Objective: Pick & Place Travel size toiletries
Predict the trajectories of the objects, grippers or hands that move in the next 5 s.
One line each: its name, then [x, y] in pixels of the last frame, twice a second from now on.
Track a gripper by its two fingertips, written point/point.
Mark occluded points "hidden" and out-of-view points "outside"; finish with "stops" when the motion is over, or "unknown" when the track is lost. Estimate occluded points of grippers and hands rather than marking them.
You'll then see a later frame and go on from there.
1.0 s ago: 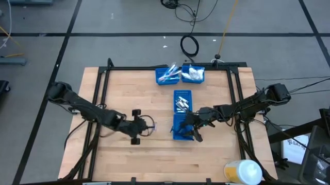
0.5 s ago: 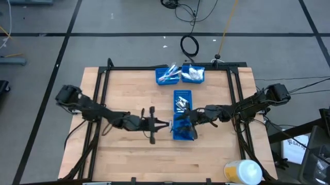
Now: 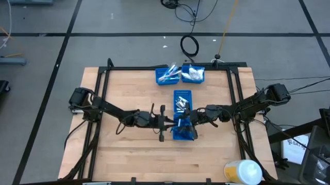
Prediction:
robot's left gripper: [179, 124]/[179, 125] [179, 124]/[179, 125] [167, 114]/[168, 115] [164, 112]/[164, 113] [146, 114]/[146, 115] [134, 110]/[134, 111] [130, 109]/[130, 110] [128, 113]/[128, 114] stops
robot's right gripper: [175, 127]/[174, 120] [175, 124]/[175, 124] [182, 127]/[182, 127] [180, 126]/[180, 120] [203, 131]/[197, 123] [212, 118]/[209, 109] [217, 115]/[214, 106] [210, 119]/[208, 111] [207, 119]/[206, 111] stops

